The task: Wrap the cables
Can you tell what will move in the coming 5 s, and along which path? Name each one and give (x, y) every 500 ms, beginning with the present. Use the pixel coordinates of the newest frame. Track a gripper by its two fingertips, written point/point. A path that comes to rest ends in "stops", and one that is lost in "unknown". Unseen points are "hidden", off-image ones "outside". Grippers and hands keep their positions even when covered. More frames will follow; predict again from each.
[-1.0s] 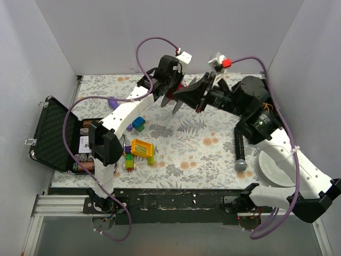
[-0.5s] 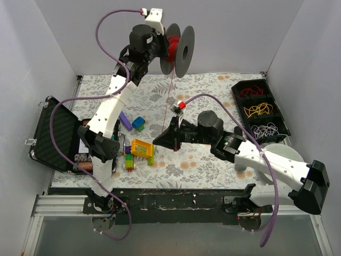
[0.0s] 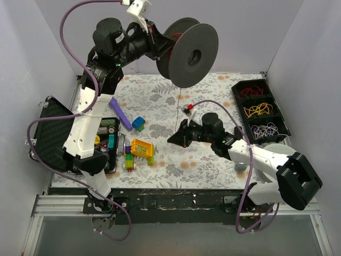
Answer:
dark grey spool with red cable: (187, 52) (172, 103) (178, 103) (184, 101) (186, 92) (184, 91) (179, 92) (183, 86) (188, 80) (189, 87) (185, 110)
robot's left gripper: (174, 40)/(175, 40) (169, 90)/(169, 90) (177, 104)/(177, 104) (181, 91)/(182, 92) (177, 83)/(178, 83) (175, 82)/(176, 82) (170, 83)/(170, 83) (174, 68)/(175, 68) (177, 65)/(178, 65) (178, 67)/(178, 68) (174, 102)/(175, 103)
robot's right gripper: (168, 140)/(168, 140) (206, 110)/(206, 110) (193, 108)/(193, 108) (173, 116)/(173, 116) (170, 122)/(171, 121) (174, 134)/(179, 130) (190, 141)/(198, 133) (191, 135)/(198, 126) (183, 141)/(186, 126) (185, 128)/(185, 128) (208, 108)/(208, 108)

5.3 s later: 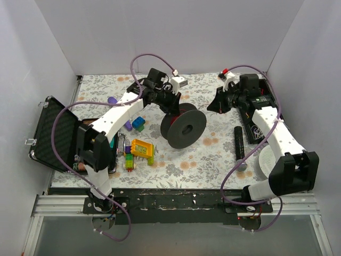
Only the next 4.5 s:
dark grey spool with red cable: (183, 125) (186, 127) (187, 125) (191, 120) (197, 120) (198, 121) (198, 117) (200, 116) stops
robot's left gripper: (179, 114)/(180, 114) (187, 115)/(187, 115) (181, 117)/(181, 117) (176, 123)/(177, 123) (185, 121)/(186, 120) (170, 112)/(176, 108) (171, 113)/(179, 110) (172, 114)/(180, 112) (170, 107)/(179, 106) (138, 88)/(156, 94)
robot's right gripper: (207, 108)/(207, 108) (187, 113)/(187, 113) (178, 126)/(178, 126) (182, 138)/(182, 138) (192, 131)/(192, 131) (190, 133)/(190, 133) (184, 135)/(187, 129) (173, 144)/(177, 136) (186, 122)/(193, 115) (234, 121)/(243, 122)

